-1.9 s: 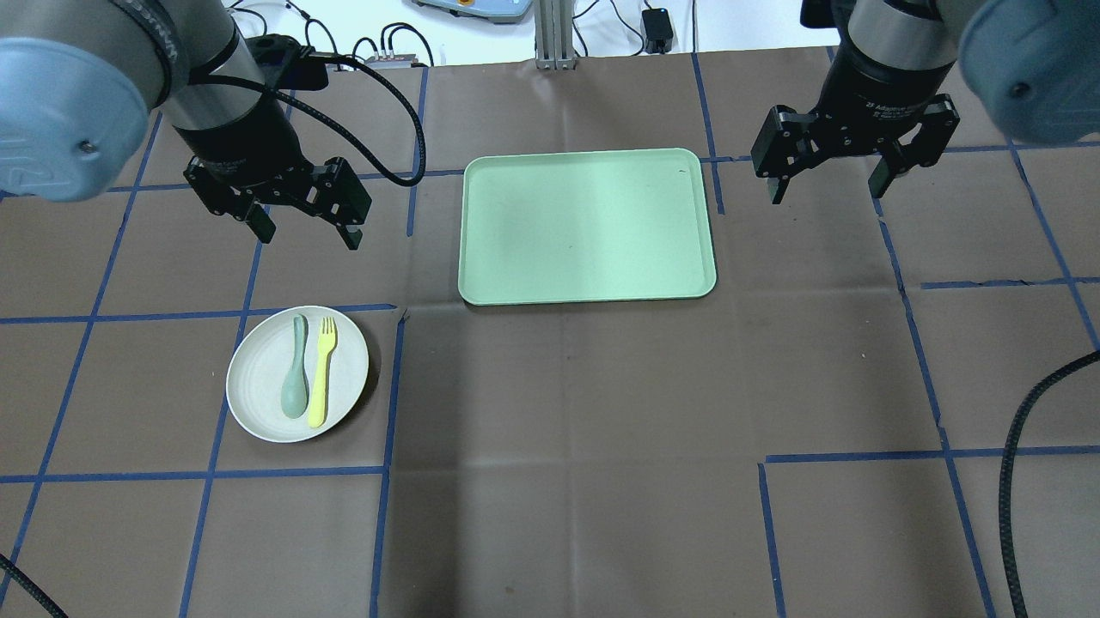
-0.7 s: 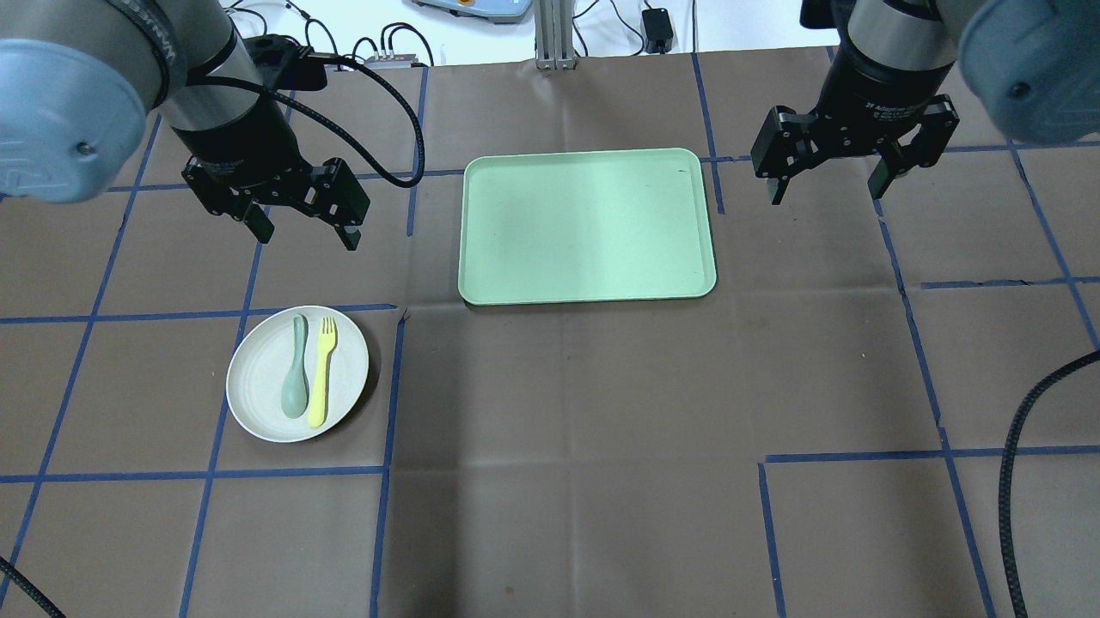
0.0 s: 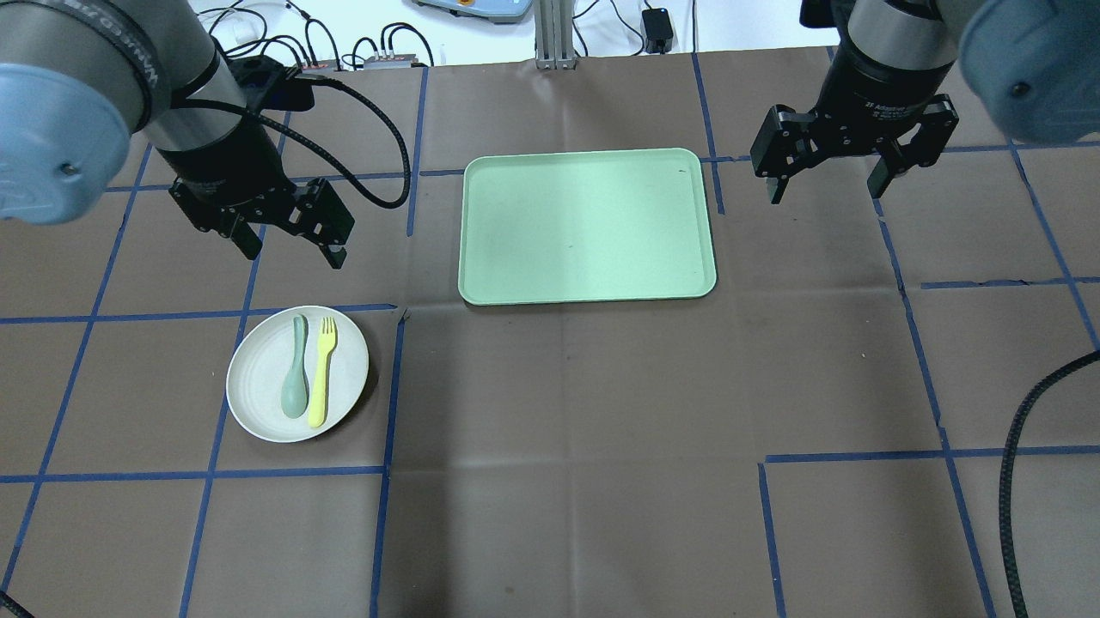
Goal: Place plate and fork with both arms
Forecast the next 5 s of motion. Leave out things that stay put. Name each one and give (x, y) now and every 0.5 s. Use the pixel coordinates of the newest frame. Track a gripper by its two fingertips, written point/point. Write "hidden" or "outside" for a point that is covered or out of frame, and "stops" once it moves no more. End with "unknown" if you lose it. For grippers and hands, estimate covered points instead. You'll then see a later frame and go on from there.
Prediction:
white plate: (297, 374) (297, 374) (297, 374) (297, 374) (297, 374) (297, 374) (297, 374) (298, 377) (303, 372) (335, 336) (395, 276)
yellow fork: (321, 373) (321, 373) (321, 373) (321, 373) (321, 373) (321, 373) (321, 373) (321, 378) (326, 374) (359, 337) (419, 276)
pale green spoon: (296, 369) (296, 369) (296, 369) (296, 369) (296, 369) (296, 369) (296, 369) (297, 373) (301, 369) (333, 333) (393, 275)
robot's left gripper: (258, 255)/(335, 262) (190, 312)/(260, 318) (158, 358)/(221, 359) (174, 374)/(232, 372) (190, 376)/(241, 375) (207, 379)/(246, 377) (220, 379)/(248, 378) (231, 380)/(240, 379) (236, 376)/(238, 375) (236, 357)/(238, 357) (291, 292)/(293, 292)

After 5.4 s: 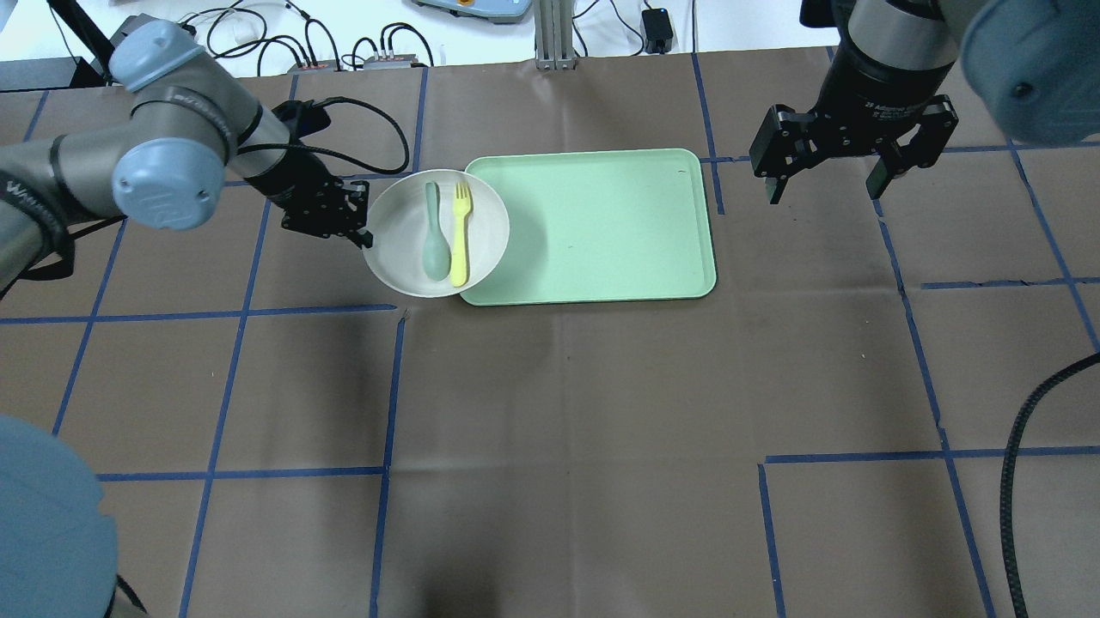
white plate: (437, 233) (494, 221) (552, 208) (579, 204) stops
yellow fork: (461, 233) (515, 222) (569, 211) (595, 207) stops
pale green spoon: (435, 233) (491, 221) (548, 208) (574, 204) stops
robot's left gripper: (362, 242)/(364, 242) (467, 195)/(469, 194) (508, 195)/(510, 195) (511, 204)/(514, 203) (481, 199)/(512, 194) (365, 169)/(440, 169) (292, 215)/(381, 221) (301, 279)/(386, 282) (301, 283)/(383, 288) (294, 288)/(376, 293) (288, 289)/(371, 294)
robot's right gripper: (775, 195)/(866, 192) (775, 196)/(866, 192) (776, 196)/(867, 192) (775, 197)/(866, 193) (774, 196)/(865, 193) (772, 194)/(863, 191) (758, 188)/(846, 188) (699, 156)/(779, 159) (608, 125)/(678, 125) (589, 142)/(642, 142) (583, 170)/(616, 170)

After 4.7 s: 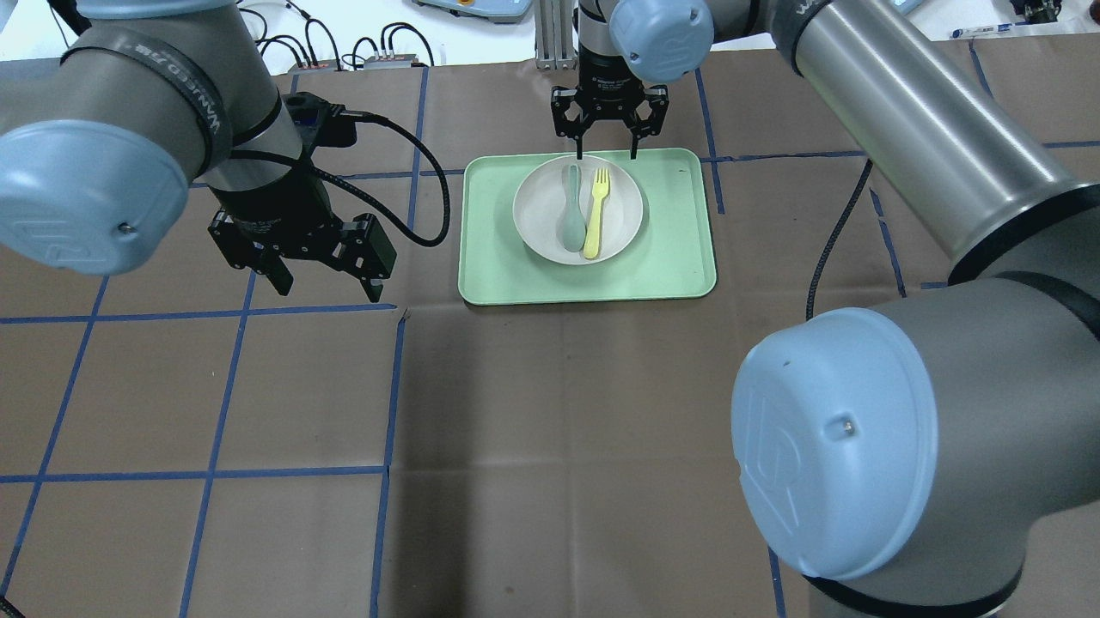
yellow fork: (595, 213) (595, 213) (595, 213) (595, 213) (595, 213) (595, 213) (594, 213) (592, 211) (591, 207) (592, 199) (605, 182)
robot's left gripper: (291, 288)/(374, 294) (287, 290)/(370, 295) (283, 291)/(366, 295) (270, 289)/(353, 290) stops
robot's right gripper: (584, 153)/(632, 153) (583, 178)/(612, 178) (579, 198)/(604, 197) (581, 210)/(605, 209) (583, 214)/(607, 213) (583, 215)/(607, 214) (582, 217)/(606, 216) (585, 214)/(605, 214) (592, 210)/(599, 210) (591, 202)/(598, 202) (602, 180)/(608, 180)

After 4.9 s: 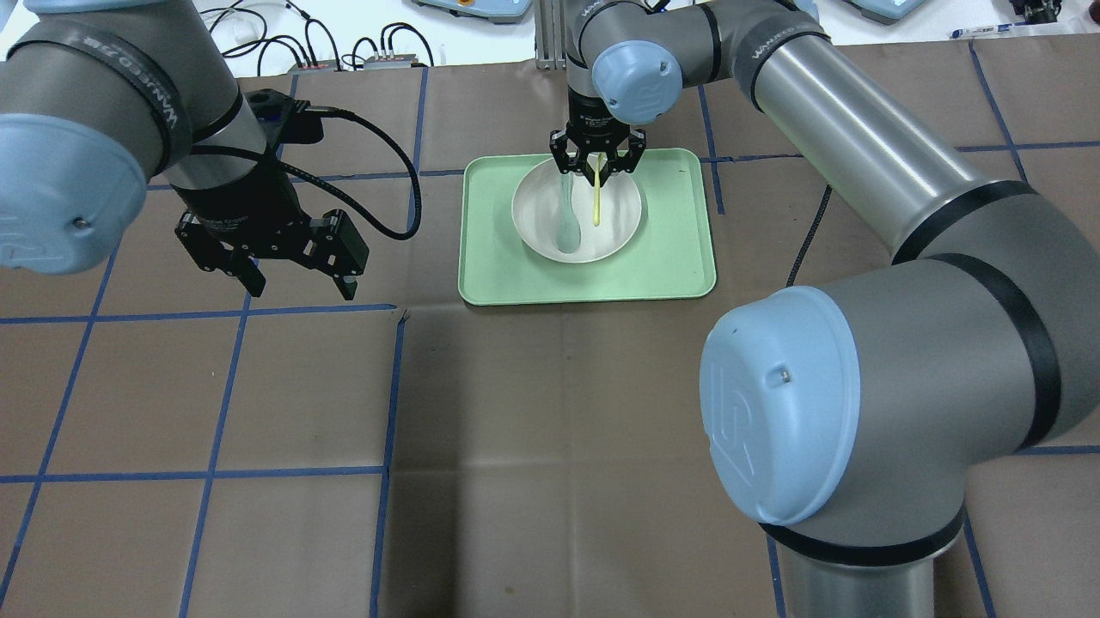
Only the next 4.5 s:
yellow fork: (596, 184) (657, 178) (678, 196) (669, 206) (665, 207) stops
robot's right gripper: (597, 183)/(604, 183) (659, 176)/(666, 176) (676, 200)/(682, 200) (666, 201)/(678, 201) (649, 175)/(704, 174) (691, 140)/(755, 135) (747, 160)/(822, 153) (729, 189)/(812, 185) (739, 200)/(824, 195) (762, 214)/(849, 212)

